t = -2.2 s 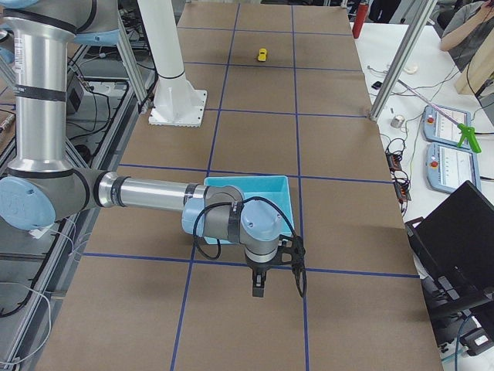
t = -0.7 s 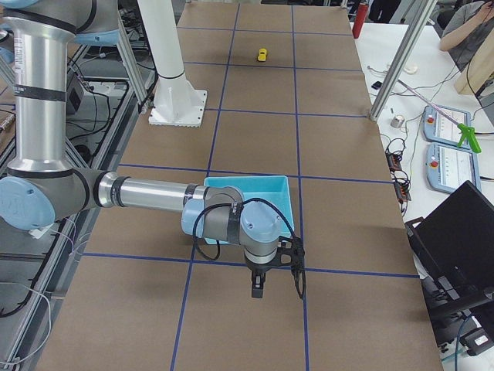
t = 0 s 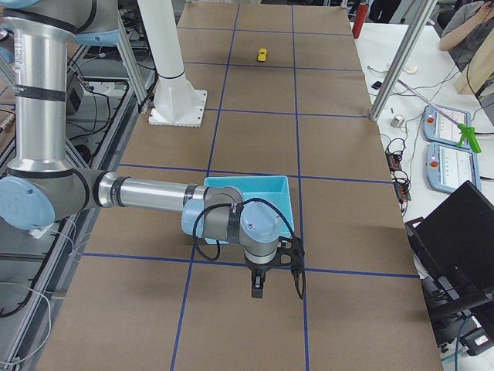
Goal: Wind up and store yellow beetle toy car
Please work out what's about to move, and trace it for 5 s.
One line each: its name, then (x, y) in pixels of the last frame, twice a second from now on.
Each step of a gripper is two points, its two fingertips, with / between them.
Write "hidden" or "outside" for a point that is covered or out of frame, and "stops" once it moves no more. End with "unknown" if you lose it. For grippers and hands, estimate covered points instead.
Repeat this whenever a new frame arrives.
robot's left gripper: outside outside/(272, 1) (274, 8)/(267, 12) (270, 23)/(259, 27) (264, 35)/(251, 38) (257, 42)/(243, 44) (259, 43)/(246, 44) (268, 40)/(254, 42) (269, 45)/(255, 46) (266, 48)/(252, 48) (267, 48)/(253, 48)

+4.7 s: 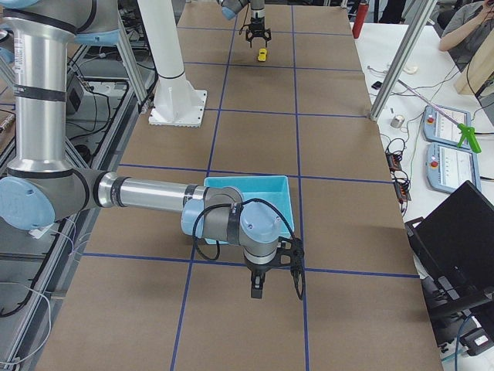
yellow beetle toy car: (262, 55) (262, 55) (262, 55) (262, 55) (262, 55) (263, 55) (264, 54) (264, 53) (266, 56) (269, 61) (271, 66)
robot's left gripper: (266, 48)/(252, 48) (268, 49)/(254, 49) (270, 51)/(256, 51) (270, 52)/(256, 52) (268, 53)/(256, 53) (268, 54)/(256, 53) (268, 55)/(256, 54) (267, 55)/(260, 55) (272, 52)/(265, 52) (276, 60)/(269, 61) (277, 69)/(270, 69)

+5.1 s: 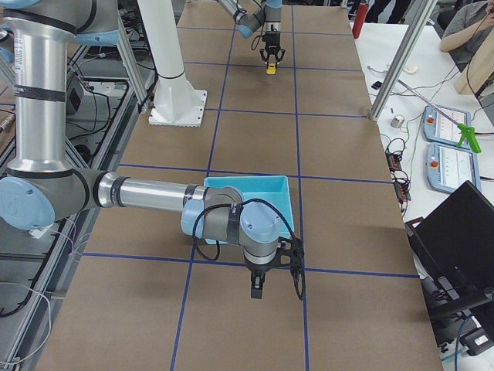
yellow beetle toy car: (272, 67) (271, 69) (270, 71) (269, 73) (269, 72) (269, 71) (269, 70) (268, 69) (268, 69) (267, 74) (264, 92)

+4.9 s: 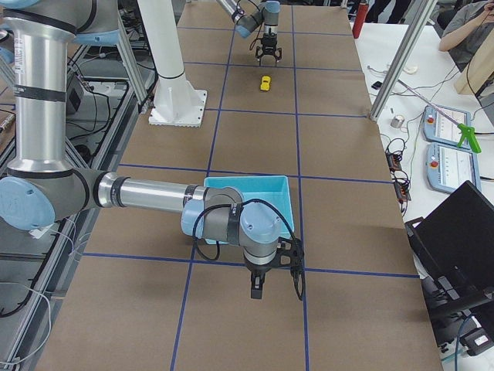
yellow beetle toy car: (266, 83) (261, 112) (259, 125) (258, 135) stops
robot's left gripper: (275, 68)/(261, 66) (277, 65)/(262, 64) (280, 58)/(265, 58) (278, 42)/(264, 43) (280, 16)/(269, 20) outside/(267, 1) outside outside outside outside outside
robot's right gripper: (260, 261)/(257, 291) (260, 261)/(257, 291) (260, 261)/(257, 291) (260, 261)/(257, 291) (260, 260)/(258, 291) (270, 244)/(271, 274) (285, 207)/(294, 231) (287, 171)/(300, 189) (282, 143)/(300, 153) (269, 130)/(289, 134) (262, 133)/(282, 135)

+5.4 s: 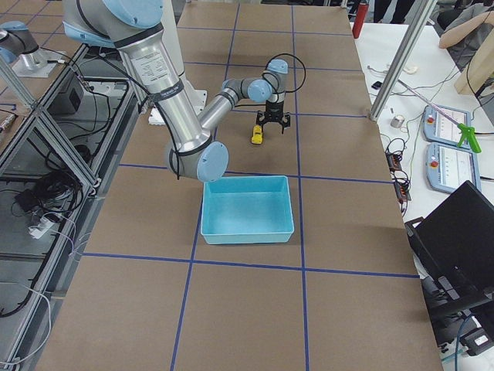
yellow beetle toy car: (258, 135) (258, 135) (258, 135) (258, 135) (258, 135) (258, 135) (260, 134) (264, 132) (267, 135) (261, 161) (255, 188)
robot's right gripper: (263, 132)/(282, 134) (255, 133)/(274, 133) (247, 133)/(265, 134) (243, 137)/(261, 138) (244, 139)/(262, 141) (248, 141)/(266, 143) (253, 141)/(267, 141) (257, 137)/(267, 137) (266, 137)/(277, 139) (274, 160)/(287, 163) (255, 196)/(267, 203)

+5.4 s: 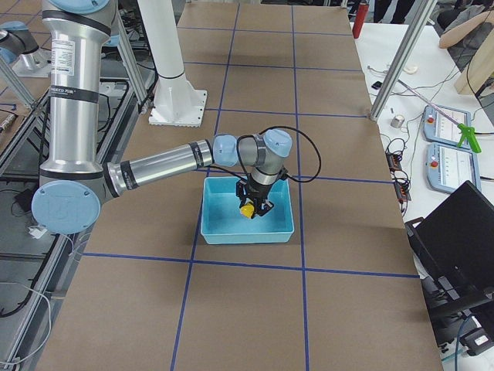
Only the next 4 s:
yellow beetle toy car: (251, 209) (255, 218) (258, 226) stops
robot's right gripper: (242, 208)/(253, 217) (243, 210)/(252, 220) (248, 211)/(261, 224) (255, 206)/(272, 224) (260, 236)/(272, 261) (264, 247)/(262, 276) (269, 253)/(267, 282) (273, 251)/(273, 280) (274, 249)/(274, 279)

